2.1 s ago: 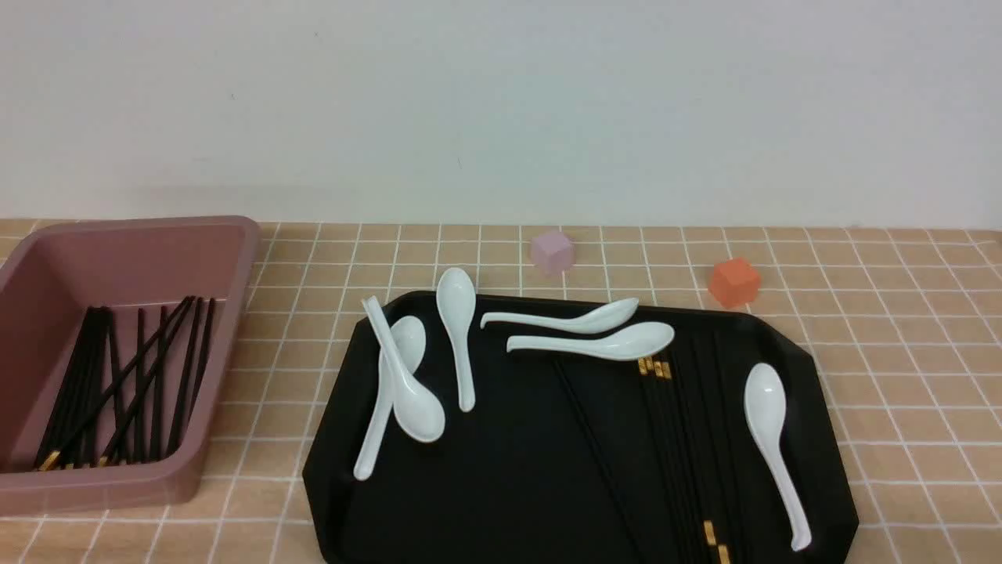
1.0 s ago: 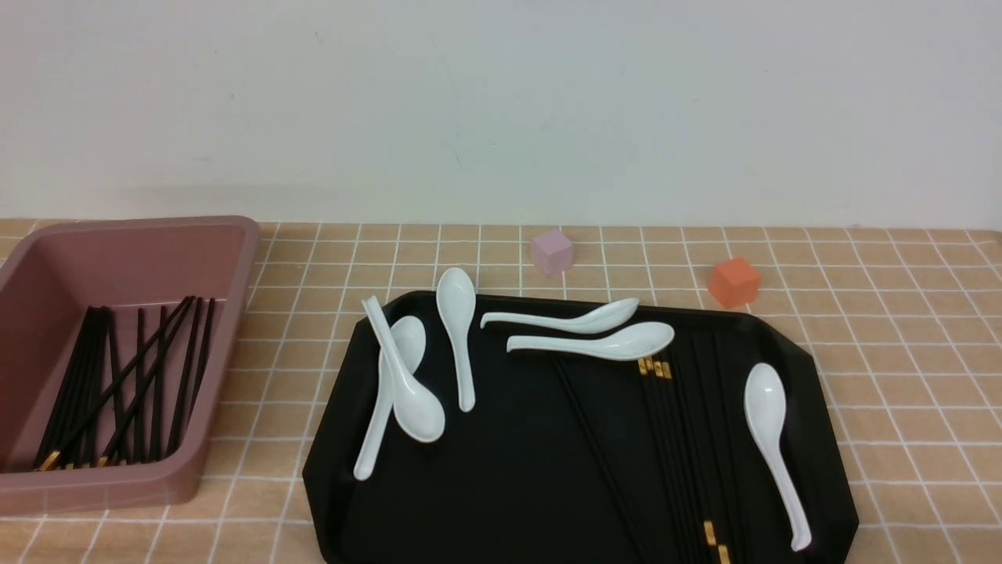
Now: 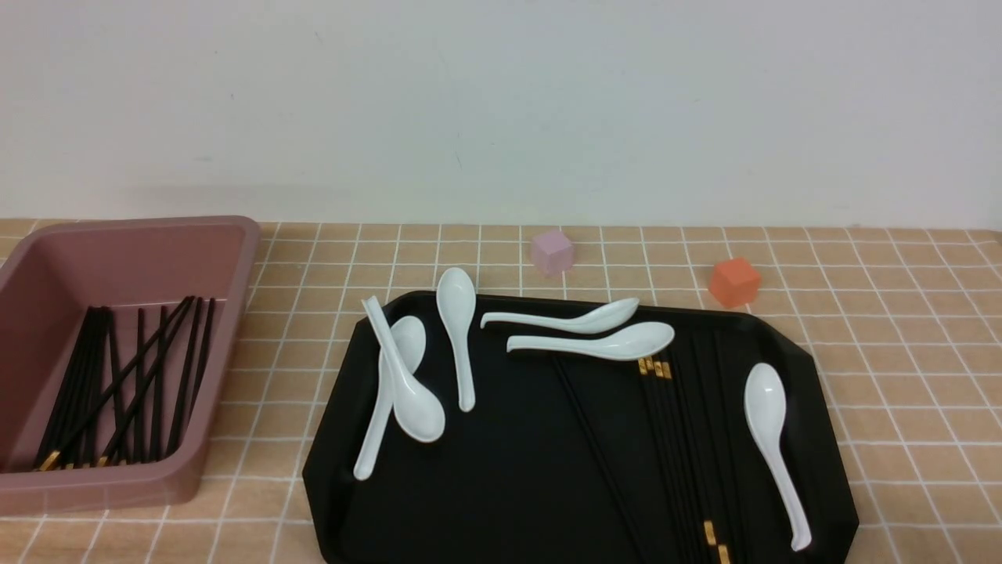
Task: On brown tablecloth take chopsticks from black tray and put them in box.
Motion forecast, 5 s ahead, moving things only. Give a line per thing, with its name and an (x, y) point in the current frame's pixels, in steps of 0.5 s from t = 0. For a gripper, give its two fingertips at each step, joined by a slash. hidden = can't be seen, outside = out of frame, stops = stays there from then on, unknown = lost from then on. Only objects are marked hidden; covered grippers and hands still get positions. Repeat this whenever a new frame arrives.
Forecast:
pair of black chopsticks: (598, 457) (598, 457) (598, 457) (598, 457) (598, 457) (598, 457) (599, 459) (602, 470) (575, 440) (395, 277) (140, 247)
robot's right gripper: outside outside outside (726, 533)/(728, 533) (635, 495)/(671, 483) (614, 538)/(656, 525) (613, 551)/(638, 540) (624, 548)/(638, 542) (648, 556)/(663, 547) (444, 345)/(461, 337) (131, 330)/(151, 329)

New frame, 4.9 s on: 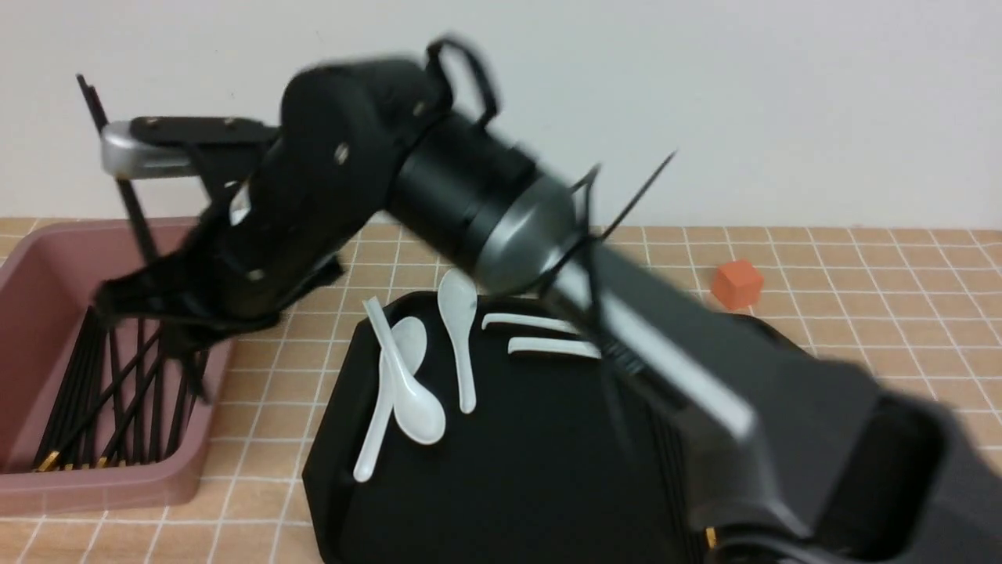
pair of black chopsticks: (142, 238) (132, 282) (147, 369) (150, 386) stops
robot's right gripper: (171, 340)/(191, 337) (109, 349)/(125, 351) (90, 391)/(154, 396) (201, 236)/(209, 234) outside outside (864, 480)/(865, 477) (868, 484)/(871, 478) outside outside outside

